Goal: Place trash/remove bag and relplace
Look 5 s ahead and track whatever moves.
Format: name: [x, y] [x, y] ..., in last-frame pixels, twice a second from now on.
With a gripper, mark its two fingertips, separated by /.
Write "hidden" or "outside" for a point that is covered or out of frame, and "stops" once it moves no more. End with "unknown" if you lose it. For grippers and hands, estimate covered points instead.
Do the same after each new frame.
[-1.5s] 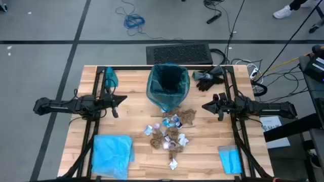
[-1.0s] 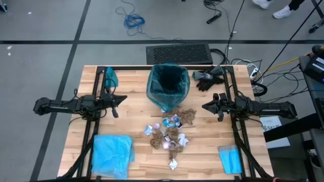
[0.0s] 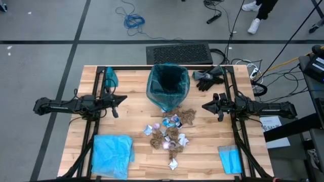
robot's left gripper: [128, 97]/[128, 97] [128, 97]/[128, 97] [128, 97]/[128, 97] [128, 97]/[128, 97] [127, 98]/[127, 98] [111, 82]/[111, 82] [117, 75]/[117, 75] [119, 77]/[119, 77] [121, 78]/[121, 78] [118, 86]/[118, 86] [118, 86]/[118, 86]
robot's right gripper: [202, 106]/[202, 106] [202, 106]/[202, 106] [202, 105]/[202, 105] [202, 101]/[202, 101] [208, 97]/[208, 97] [220, 83]/[220, 83] [213, 77]/[213, 77] [207, 83]/[207, 83] [211, 80]/[211, 80] [204, 87]/[204, 87] [197, 107]/[197, 107]

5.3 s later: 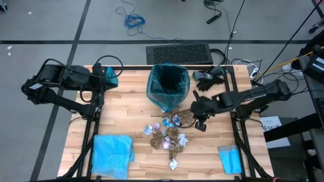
crumpled brown paper: [188, 116] [188, 116] [187, 116] [186, 116] [185, 120] [178, 108] [175, 100] [173, 93] [172, 89] stops
robot's left gripper: [118, 86]/[118, 86] [119, 87]/[119, 87] [119, 87]/[119, 87] [119, 87]/[119, 87] [119, 87]/[119, 87] [119, 87]/[119, 87] [122, 88]/[122, 88] [125, 90]/[125, 90] [125, 93]/[125, 93] [134, 114]/[134, 114] [143, 126]/[143, 126]
robot's right gripper: [193, 118]/[193, 118] [192, 123]/[193, 119] [189, 120]/[193, 114] [187, 118]/[191, 115] [188, 122]/[188, 122] [183, 110]/[183, 110] [178, 83]/[178, 83] [174, 82]/[177, 79] [174, 88]/[176, 83] [180, 116]/[182, 111] [184, 124]/[186, 118]

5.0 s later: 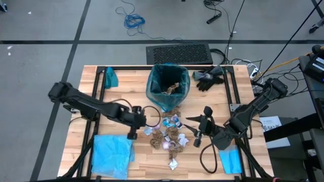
crumpled white and blue paper: [148, 130] [148, 130] [149, 131] [149, 131] [149, 131] [150, 132] [150, 132] [151, 130] [153, 124] [154, 96] [161, 92]
pink paper ball: [156, 126] [156, 126] [156, 126] [156, 126] [156, 126] [156, 126] [156, 127] [157, 125] [159, 121] stops
robot's left gripper: [143, 126]/[143, 126] [146, 128]/[146, 129] [146, 127]/[147, 132] [145, 128]/[146, 132] [148, 128]/[149, 133] [148, 129]/[147, 134] [149, 129]/[146, 133] [149, 131]/[147, 134] [151, 125]/[151, 125] [153, 95]/[153, 95] [160, 76]/[160, 77]

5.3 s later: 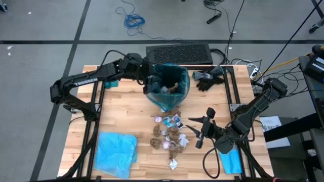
crumpled brown paper: [155, 144] [155, 144] [155, 144] [157, 142] [159, 141] [159, 140] [159, 141] [160, 141] [160, 134] [162, 101] [165, 82]
robot's left gripper: [160, 75]/[161, 80] [152, 104]/[151, 111] [152, 132]/[150, 139] [155, 140]/[154, 146] [157, 141]/[157, 141] [156, 143]/[155, 145] [158, 136]/[157, 145] [160, 137]/[159, 143] [161, 139]/[161, 139] [162, 92]/[162, 92] [165, 74]/[165, 77]

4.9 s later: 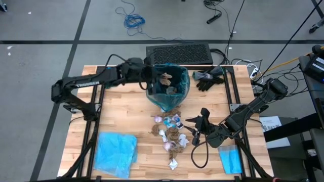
crumpled brown paper: [166, 79] [165, 91] stops
crumpled brown paper: [173, 134] [173, 134] [173, 134] [171, 134] [169, 132] [167, 99] [167, 78] [167, 88] stops
robot's left gripper: [165, 75]/[165, 76] [165, 73]/[165, 79] [156, 113]/[154, 120] [150, 126]/[148, 133] [148, 128]/[146, 135] [147, 126]/[146, 134] [147, 126]/[146, 134] [147, 127]/[146, 134] [150, 130]/[149, 137] [147, 126]/[146, 132] [151, 129]/[150, 135]
robot's right gripper: [184, 125]/[185, 120] [184, 125]/[186, 120] [179, 129]/[180, 125] [172, 132]/[173, 128] [168, 133]/[168, 132] [166, 100]/[166, 100] [168, 76]/[169, 75] [166, 88]/[168, 82] [169, 114]/[170, 109] [173, 126]/[174, 121] [174, 126]/[175, 121]

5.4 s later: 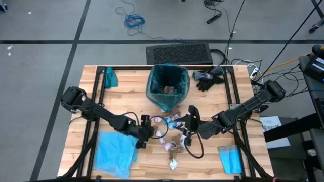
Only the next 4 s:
crumpled brown paper: [154, 130] [155, 132] [157, 130] [161, 100] [165, 82] [160, 90] stops
robot's left gripper: [154, 129]/[153, 135] [155, 131]/[155, 133] [156, 133]/[156, 133] [160, 99]/[160, 99] [163, 84]/[163, 87] [163, 82]/[164, 88] [160, 108]/[158, 114] [151, 135]/[148, 141] [148, 140]/[146, 146]
robot's right gripper: [173, 126]/[174, 121] [173, 126]/[174, 121] [173, 126]/[174, 121] [173, 127]/[174, 122] [173, 129]/[174, 123] [173, 129]/[174, 123] [178, 130]/[180, 125] [174, 129]/[175, 125] [169, 130]/[170, 125]

